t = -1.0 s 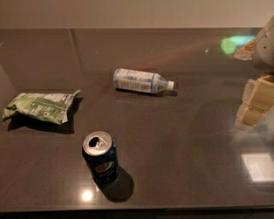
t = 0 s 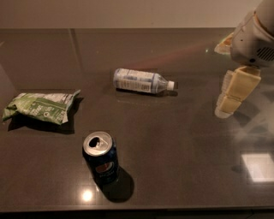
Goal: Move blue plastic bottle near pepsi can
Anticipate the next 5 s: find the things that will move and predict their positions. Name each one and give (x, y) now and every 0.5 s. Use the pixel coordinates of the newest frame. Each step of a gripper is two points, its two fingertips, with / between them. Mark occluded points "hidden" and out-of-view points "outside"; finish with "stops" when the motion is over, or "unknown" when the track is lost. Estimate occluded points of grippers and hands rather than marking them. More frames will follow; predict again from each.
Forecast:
plastic bottle with blue and white label: (142, 82) (142, 82) (142, 82) (142, 82) (142, 82) (142, 82) (142, 82) (143, 82) (148, 82) (151, 92) (149, 114)
robot gripper: (221, 115)/(216, 50) (200, 103)/(197, 49) (181, 99)/(181, 52) (166, 98)/(168, 56) (157, 99)/(161, 60) (150, 100)/(156, 63) (147, 99)/(152, 66) (152, 93)/(154, 72) (159, 92)/(160, 74) (165, 104)/(164, 84) (165, 128)/(164, 104)

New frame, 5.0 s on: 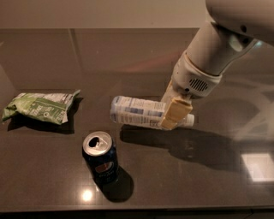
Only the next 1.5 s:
plastic bottle with blue and white label: (149, 114) (140, 127) (129, 141) (128, 142)
robot gripper: (165, 128)/(164, 104) (156, 141)/(155, 116) (146, 155)/(146, 129) (144, 156)/(144, 129)

